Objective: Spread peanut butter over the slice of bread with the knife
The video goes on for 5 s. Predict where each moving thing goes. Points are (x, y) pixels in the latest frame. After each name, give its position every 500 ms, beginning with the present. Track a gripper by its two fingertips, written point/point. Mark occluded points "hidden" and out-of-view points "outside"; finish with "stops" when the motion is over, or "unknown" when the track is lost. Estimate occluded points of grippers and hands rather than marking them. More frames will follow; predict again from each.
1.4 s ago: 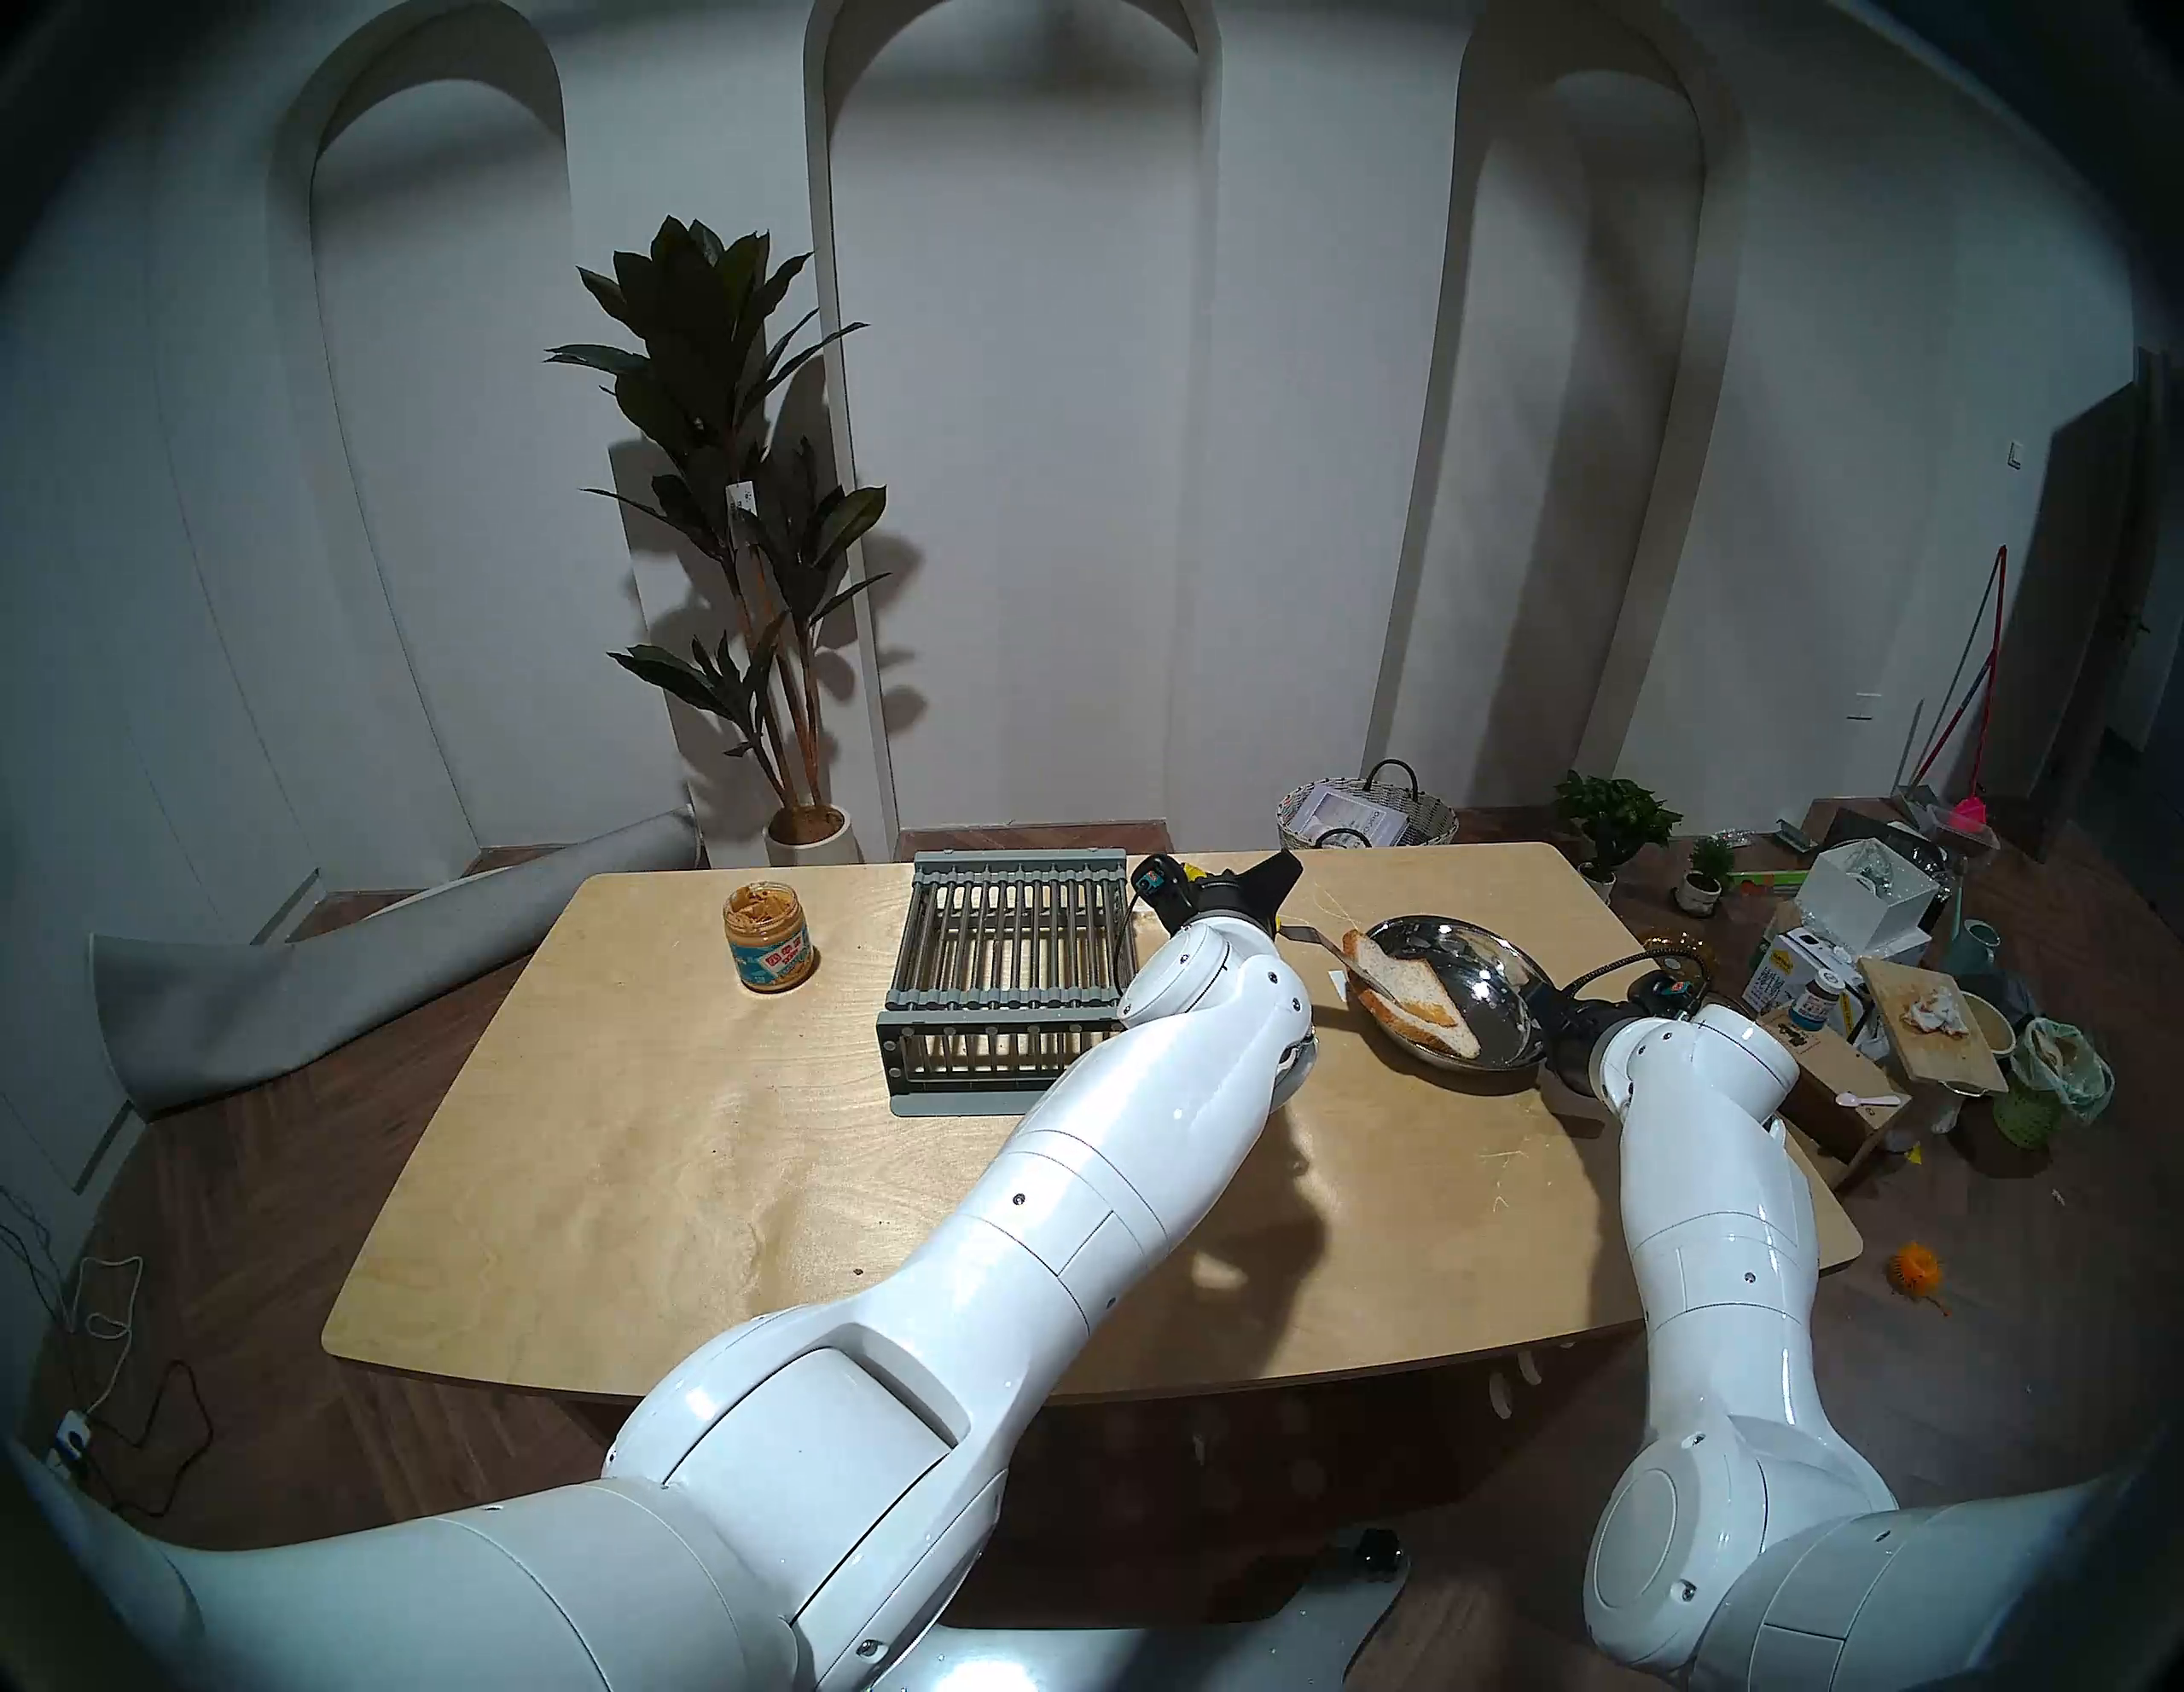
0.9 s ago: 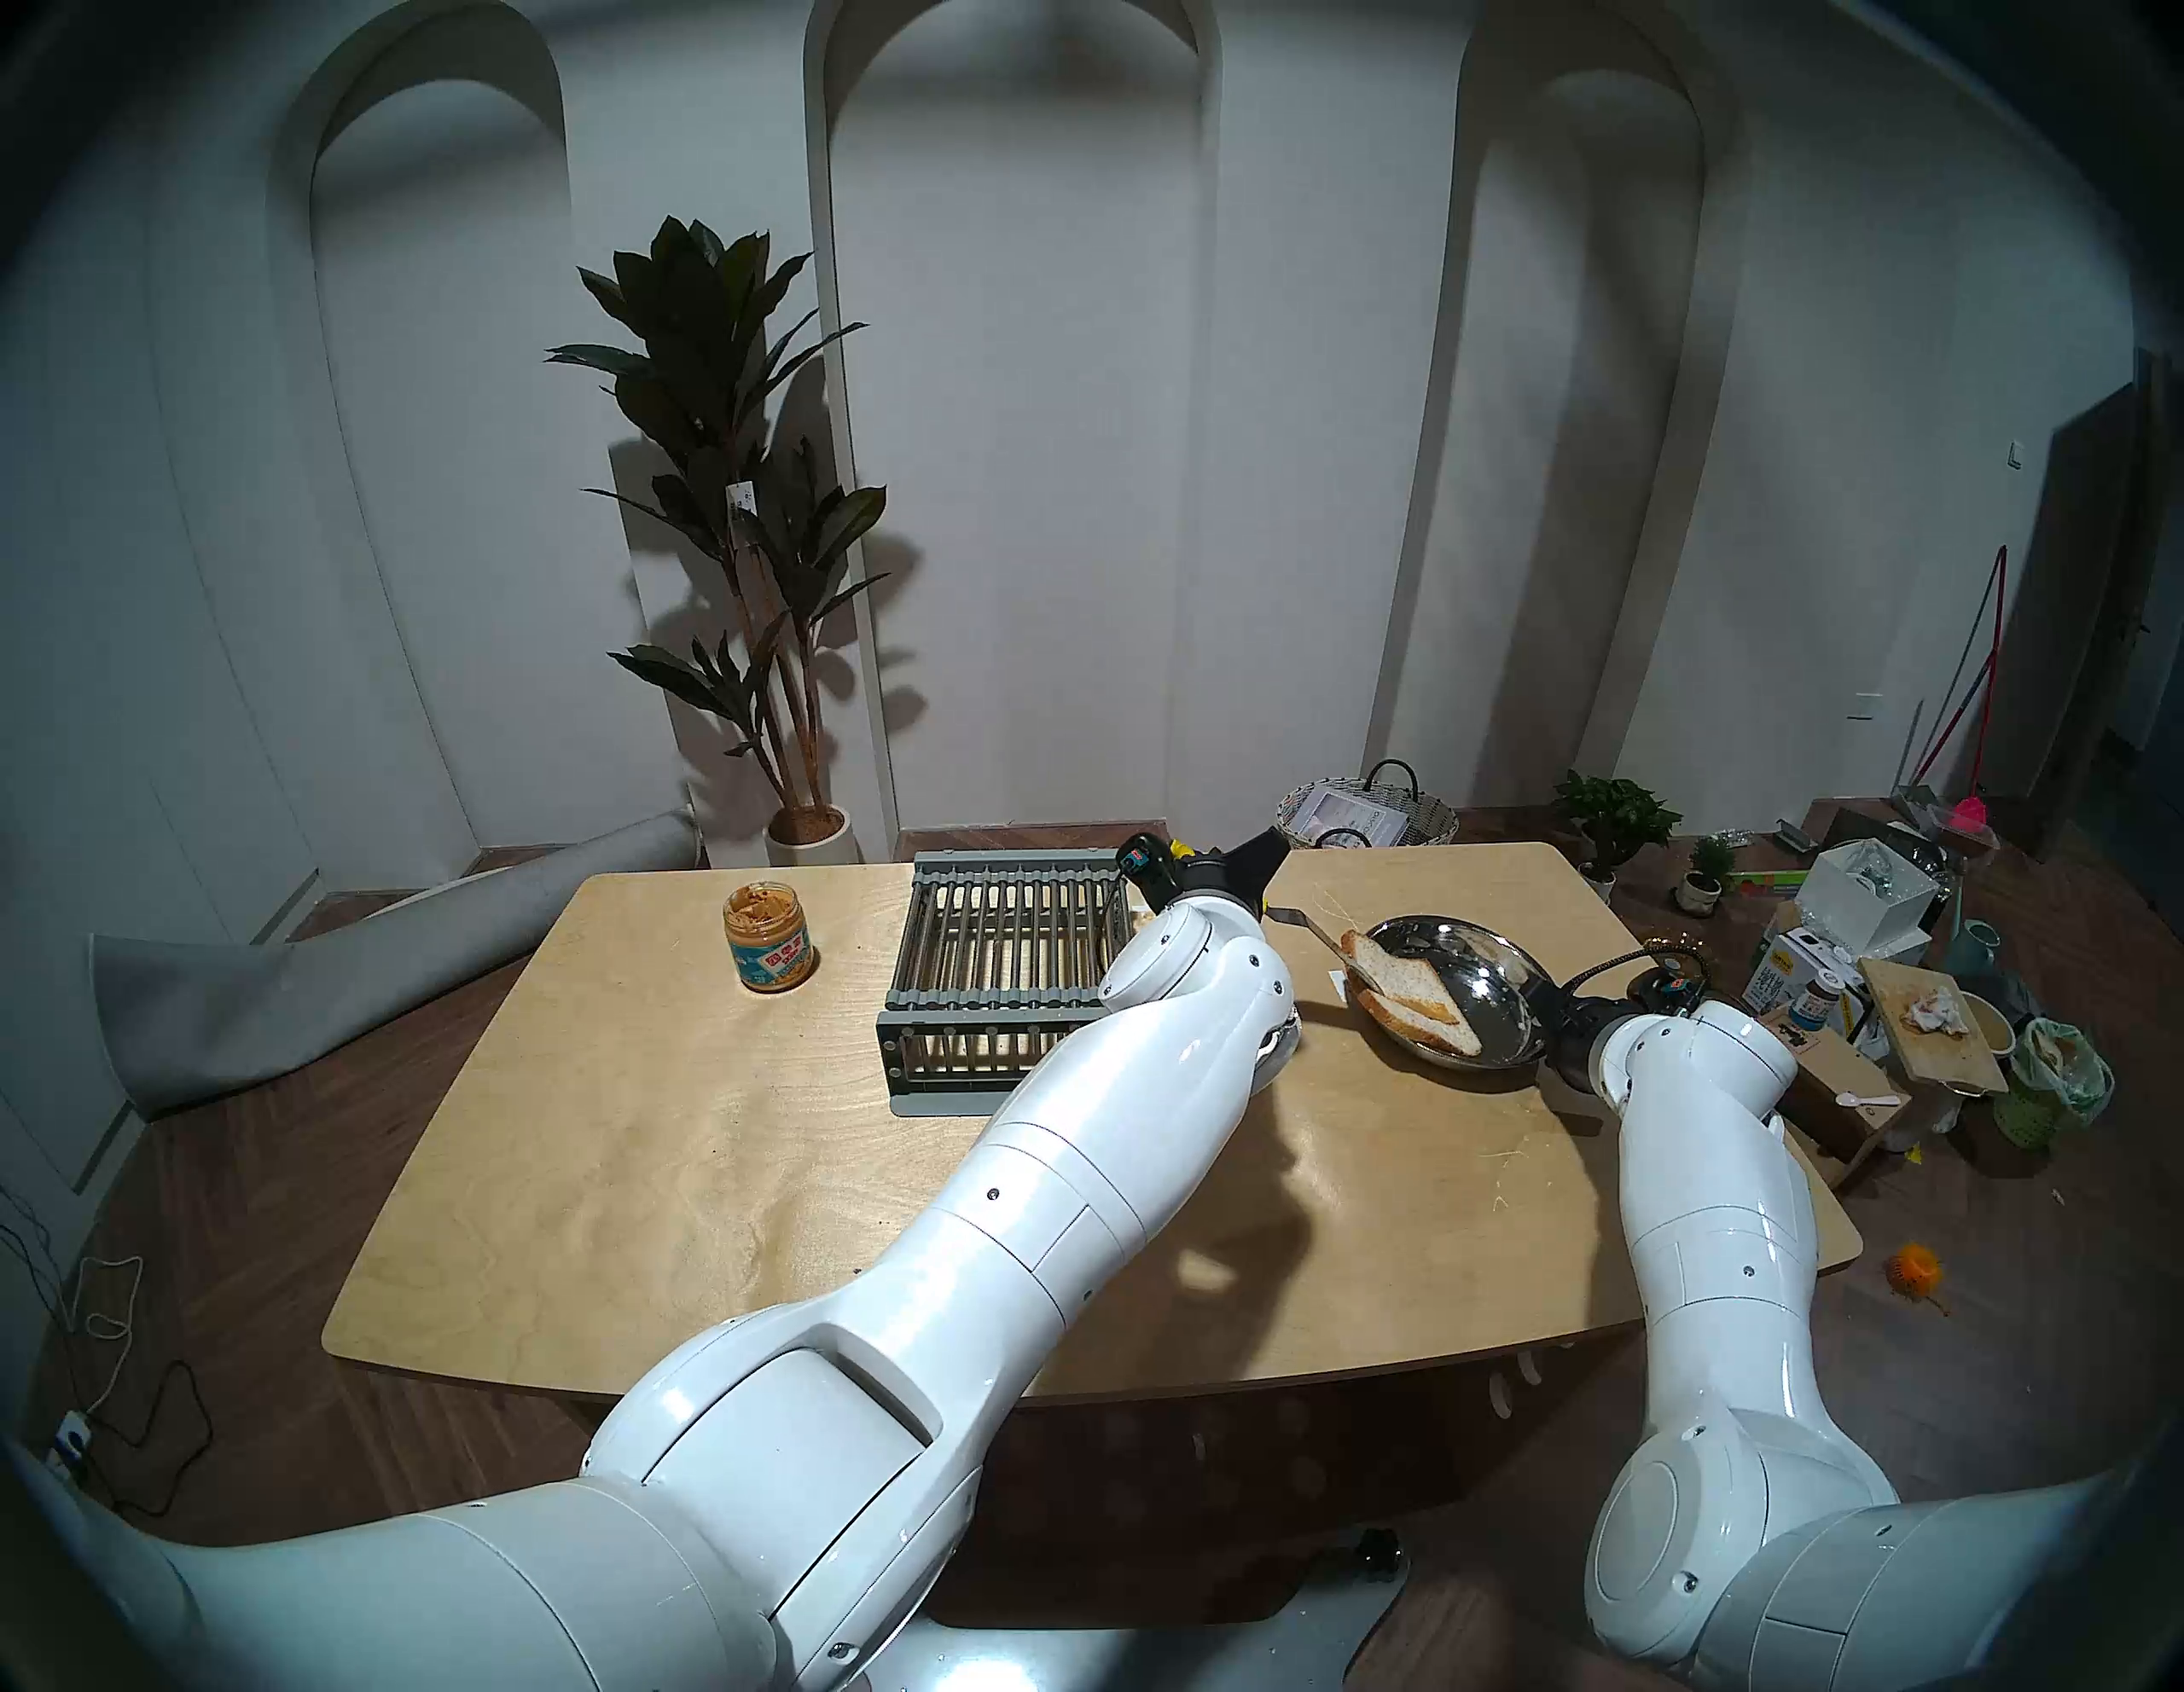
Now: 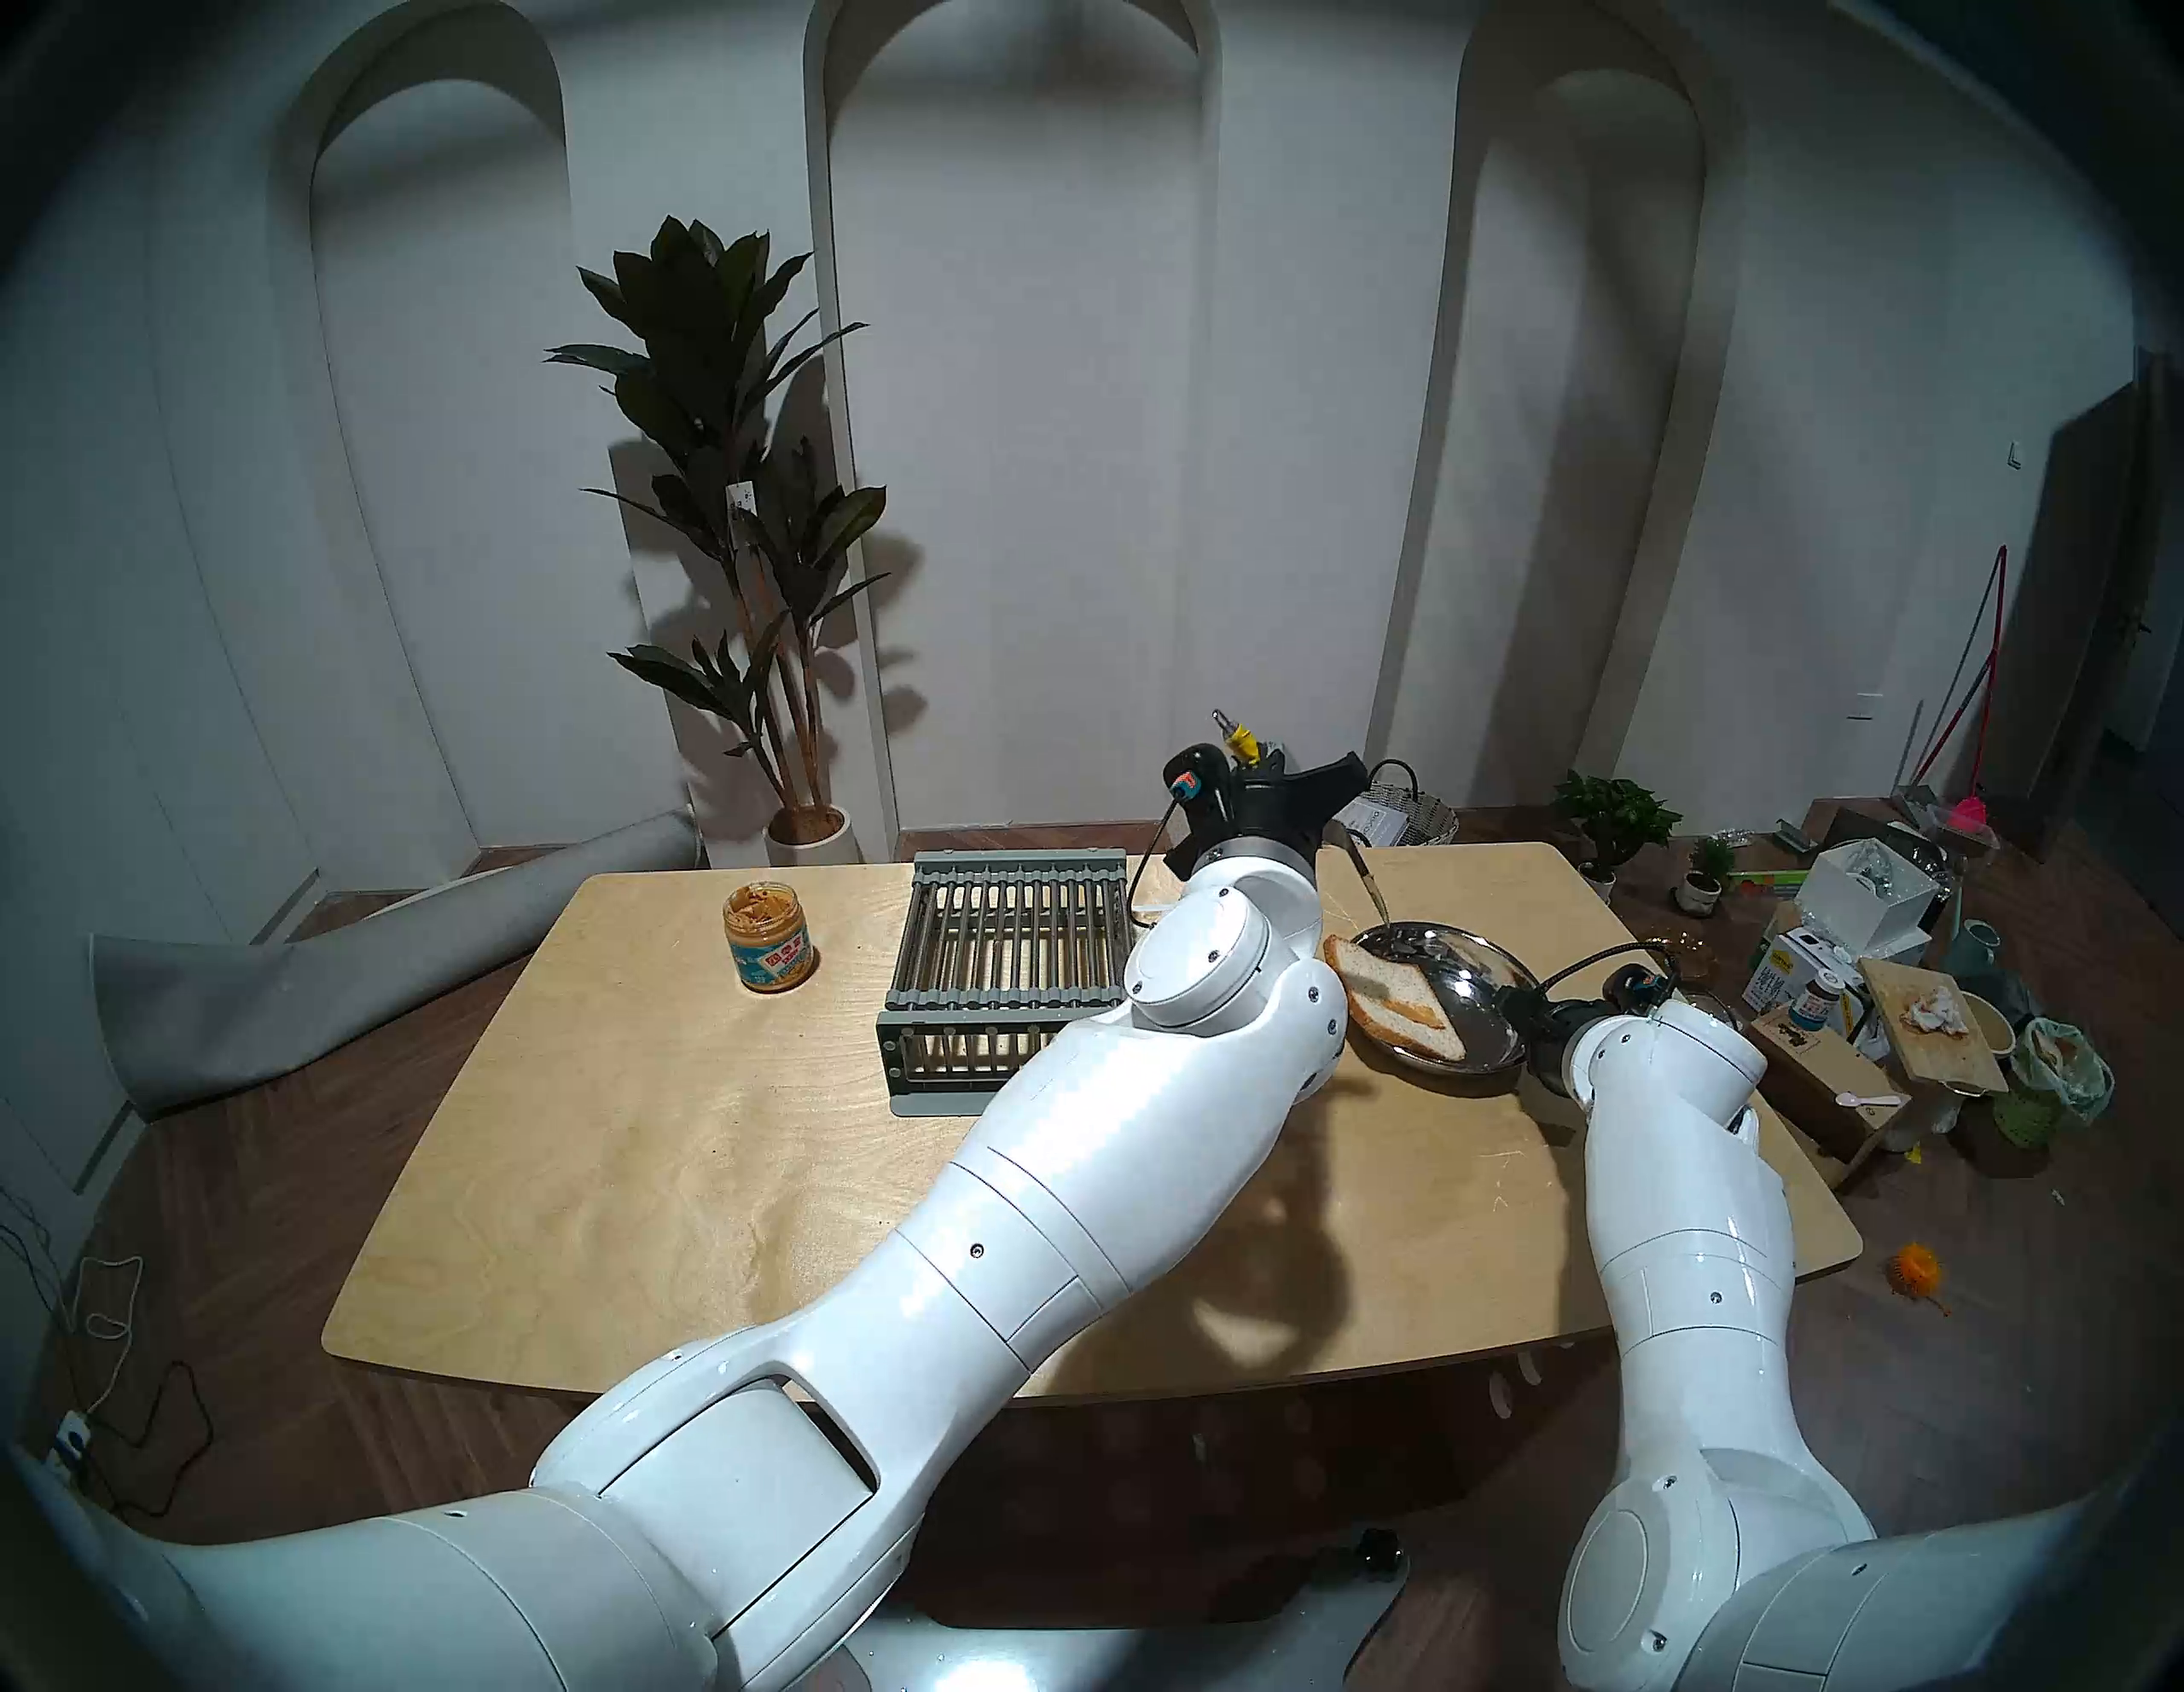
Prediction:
knife with yellow handle: (1317, 815) (1300, 785) (1272, 778) (1244, 772) (1139, 775) (1023, 821) (967, 875) (961, 903) (966, 916) (973, 931) (977, 953)
robot's left gripper: (1261, 739)/(1267, 736) (1243, 701)/(1251, 698) (1213, 707)/(1220, 703) (1190, 686)/(1197, 683) (1096, 677)/(1104, 675) (998, 699)/(1007, 699) (957, 785)/(965, 787) (958, 805)/(966, 807) (972, 809)/(980, 811) (967, 826)/(975, 828) (971, 849)/(979, 850)
robot's right gripper: (1514, 1022)/(1512, 1020) (1531, 1046)/(1463, 1002) (1542, 1037)/(1471, 993) (1618, 954)/(1538, 915) (1608, 818)/(1520, 789) (1526, 829)/(1433, 816) (1475, 833)/(1381, 826) stops

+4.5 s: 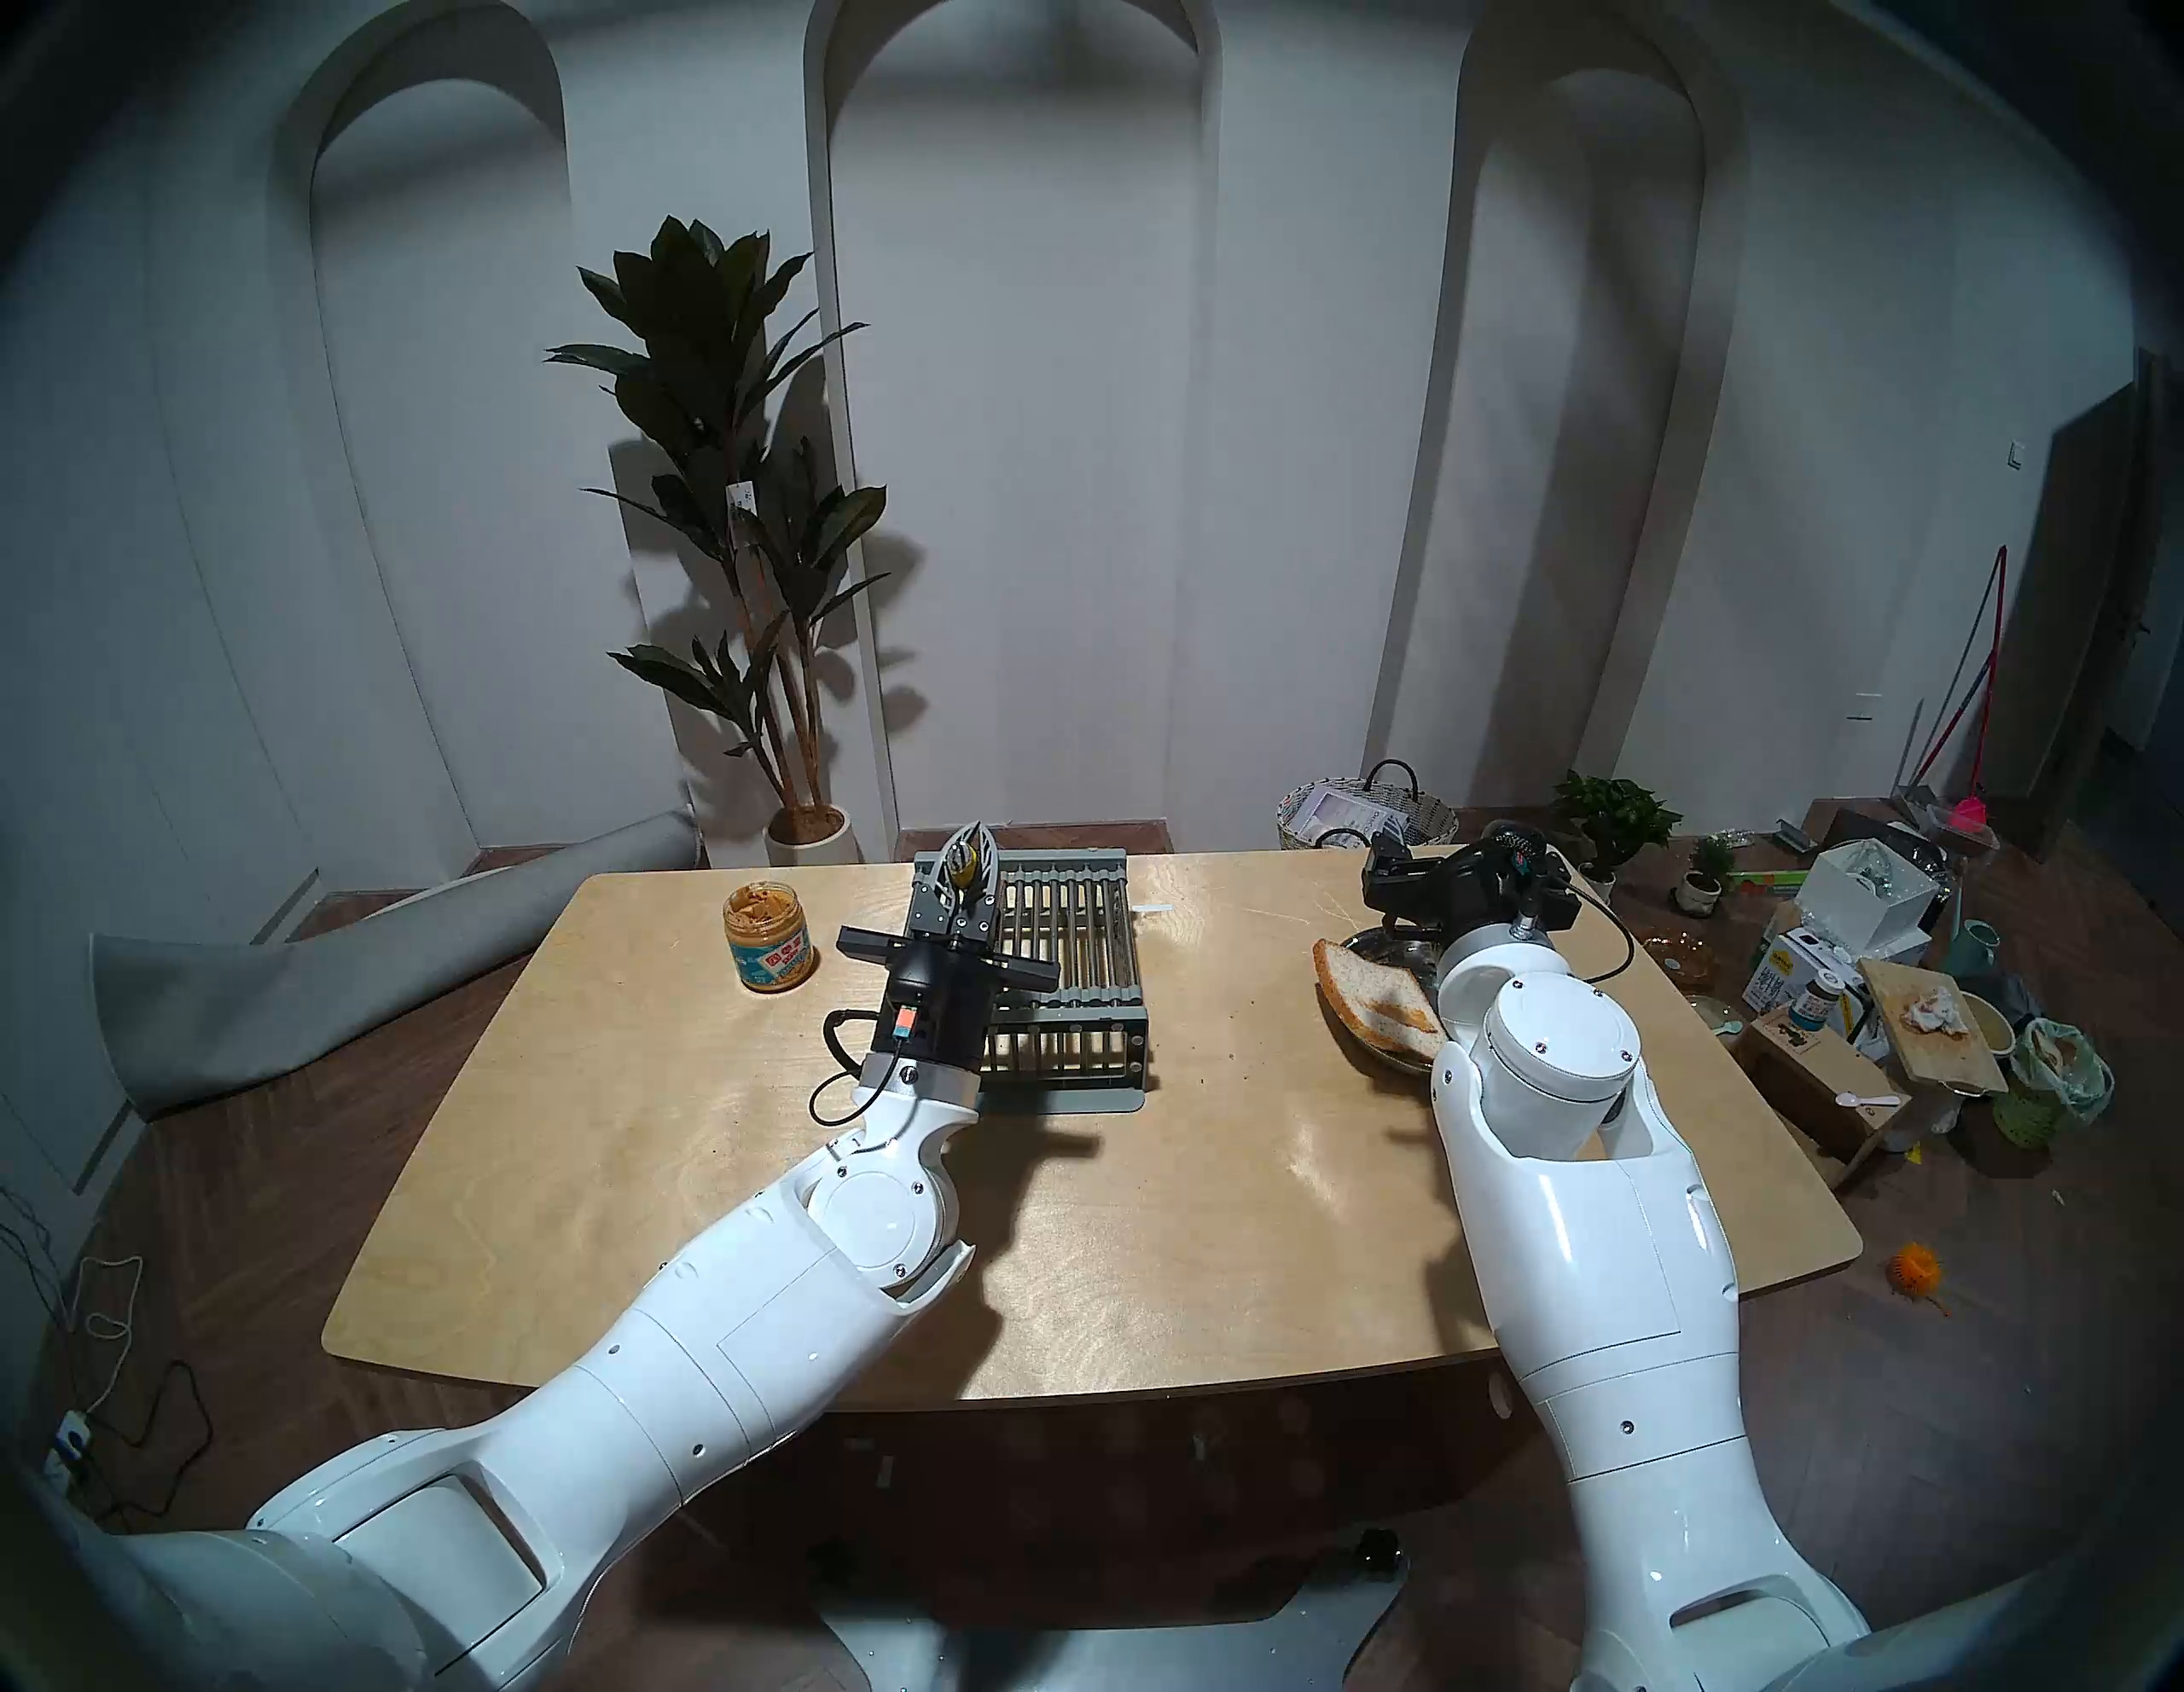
knife with yellow handle: (973, 931) (977, 953) (979, 970) (985, 980) (1007, 1001) (1034, 1023) stops
robot's left gripper: (967, 826)/(975, 828) (971, 849)/(979, 850) (975, 875)/(983, 876) (973, 892)/(980, 892) (974, 896)/(992, 896) (962, 899)/(1022, 898) (911, 866)/(1011, 857) (898, 773)/(902, 772) (834, 775)/(837, 775) (785, 800)/(788, 801) (739, 821)/(822, 840)
robot's right gripper: (1474, 824)/(1378, 813) (1473, 826)/(1377, 814) (1478, 831)/(1383, 817) (1481, 818)/(1385, 804) (1475, 813)/(1380, 800) (1472, 808)/(1376, 796) (1470, 807)/(1375, 795) (1452, 804)/(1356, 792) (1397, 797)/(1301, 794) (1338, 826)/(1247, 833) (1290, 814)/(1205, 826)

